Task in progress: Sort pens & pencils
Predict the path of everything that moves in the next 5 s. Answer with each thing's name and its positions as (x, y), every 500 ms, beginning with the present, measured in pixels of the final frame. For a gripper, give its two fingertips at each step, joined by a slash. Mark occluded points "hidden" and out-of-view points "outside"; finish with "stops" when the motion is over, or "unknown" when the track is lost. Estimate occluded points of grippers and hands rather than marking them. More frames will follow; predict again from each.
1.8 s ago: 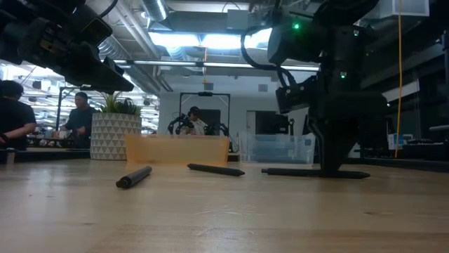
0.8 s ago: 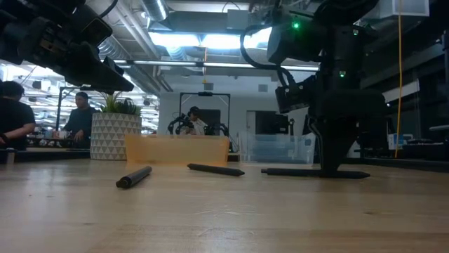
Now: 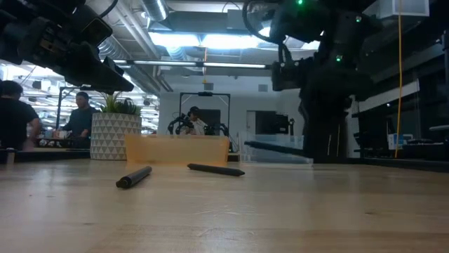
black pen: (295, 152) (283, 100) (291, 86) (299, 72) (300, 71) (297, 79) (294, 89) (288, 109) (283, 130) (280, 144) (280, 147)
robot's right gripper: (305, 158)/(305, 158) (291, 108)/(291, 108) (298, 86)/(298, 87) (304, 83)/(304, 83) (302, 79)/(302, 80) (295, 82)/(296, 82) (295, 94)/(295, 94) (278, 111)/(278, 111) (281, 140)/(281, 140) (283, 147)/(284, 147) (286, 149)/(286, 149)

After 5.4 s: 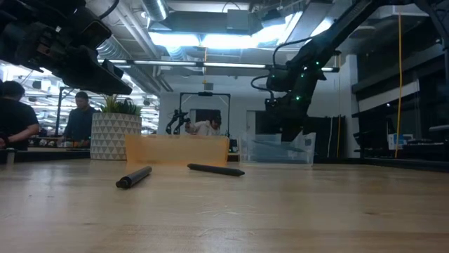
black pen: (279, 146) (278, 159) stops
robot's left gripper: (130, 92)/(126, 90) (128, 95)/(124, 93) (128, 96)/(124, 94) (135, 95)/(131, 95) (142, 94)/(139, 94) (164, 122)/(159, 124) (172, 149)/(164, 153) (191, 137)/(183, 142) (198, 154)/(190, 158) (203, 162)/(195, 166) (207, 160)/(200, 164)
robot's right gripper: (282, 148)/(282, 148) (280, 147)/(282, 148) (278, 146)/(279, 147) (263, 123)/(265, 125) (261, 85)/(261, 89) (265, 64)/(264, 69) (286, 66)/(285, 71) (305, 64)/(303, 69) (306, 60)/(304, 65) stops

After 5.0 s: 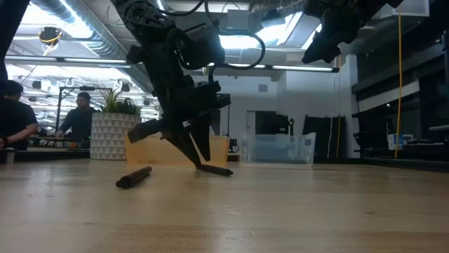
black pen: (214, 169) (215, 169) (215, 169) (216, 169) (241, 169) (279, 169) (301, 168) (309, 168) stops
robot's left gripper: (207, 160)/(200, 164) (206, 172)/(198, 176) (202, 177)/(194, 180) (193, 181)/(192, 181) (208, 162)/(207, 162) (221, 106)/(221, 106) (225, 118)/(225, 118) (221, 106)/(221, 106) (214, 105)/(214, 105) (182, 61)/(182, 61) (172, 63)/(172, 63)
robot's right gripper: (306, 56)/(304, 62) (306, 56)/(304, 62) (306, 56)/(304, 62) (305, 52)/(302, 58) (303, 48)/(300, 54) (306, 48)/(302, 55) (313, 54)/(309, 61) (319, 97)/(317, 103) (303, 101)/(306, 106) (298, 123)/(302, 125) (301, 148)/(307, 149)

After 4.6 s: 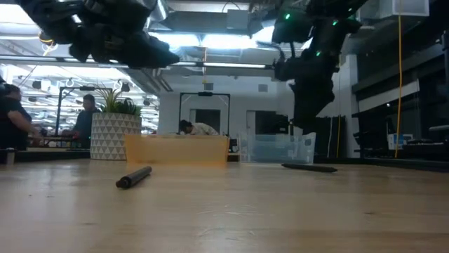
black pen: (309, 168) (309, 168) (309, 168) (309, 168) (308, 167) (297, 160) (284, 150) (279, 101) (296, 72) (300, 72) (295, 77)
robot's left gripper: (178, 60)/(178, 60) (172, 64)/(172, 64) stops
robot's right gripper: (296, 127)/(300, 129) (303, 151)/(309, 151) (306, 160)/(312, 160) (303, 165)/(310, 166) (308, 180)/(314, 178) (311, 179)/(312, 179) (288, 159)/(289, 159) (280, 106)/(281, 106) (297, 77)/(297, 78) (300, 75)/(300, 76) (295, 81)/(295, 81)

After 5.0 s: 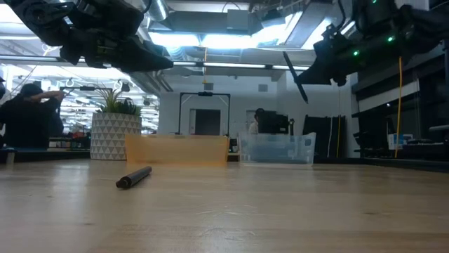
black pen: (295, 77) (279, 97) (279, 118) (283, 130) (287, 142) (286, 155) stops
robot's left gripper: (172, 64)/(172, 64) (172, 65)/(172, 65) (174, 68)/(174, 68) (173, 68)/(173, 68) (173, 68)/(173, 68) (173, 68)/(173, 68) (172, 72)/(172, 72) (171, 69)/(170, 69) (163, 66)/(163, 66) (148, 97)/(148, 97) (156, 120)/(156, 120)
robot's right gripper: (295, 81)/(295, 81) (278, 99)/(278, 99) (279, 121)/(280, 121) (284, 128)/(284, 128) (288, 145)/(289, 145) (290, 148)/(291, 148) (284, 145)/(287, 145) (266, 121)/(269, 125) (258, 87)/(260, 92) (260, 49)/(262, 54) (281, 74)/(284, 76)

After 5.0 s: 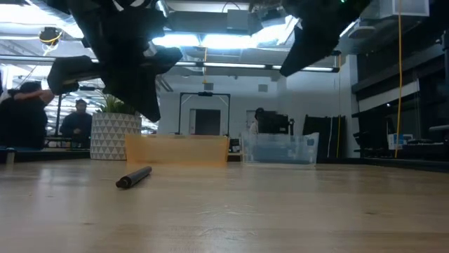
dark pen with clip: (134, 177) (134, 177) (134, 177) (134, 177) (134, 177) (134, 177) (170, 174) (168, 171) (182, 153) (195, 118) (203, 82)
robot's left gripper: (156, 120)/(156, 120) (157, 121)/(154, 122) (153, 129)/(140, 135) (152, 147)/(137, 153) (152, 146)/(136, 152) (160, 159)/(144, 165) (148, 178)/(134, 182) (142, 181)/(135, 183) (145, 178)/(143, 179) (178, 134)/(176, 135) (187, 72)/(186, 72)
robot's right gripper: (281, 74)/(284, 76) (280, 74)/(283, 76) (278, 72)/(281, 75) (277, 71)/(280, 74) (278, 71)/(280, 74) (279, 71)/(281, 75) (281, 67)/(283, 71) (281, 67)/(283, 71) (281, 67)/(283, 71) (285, 70)/(286, 74) (291, 59)/(293, 60)

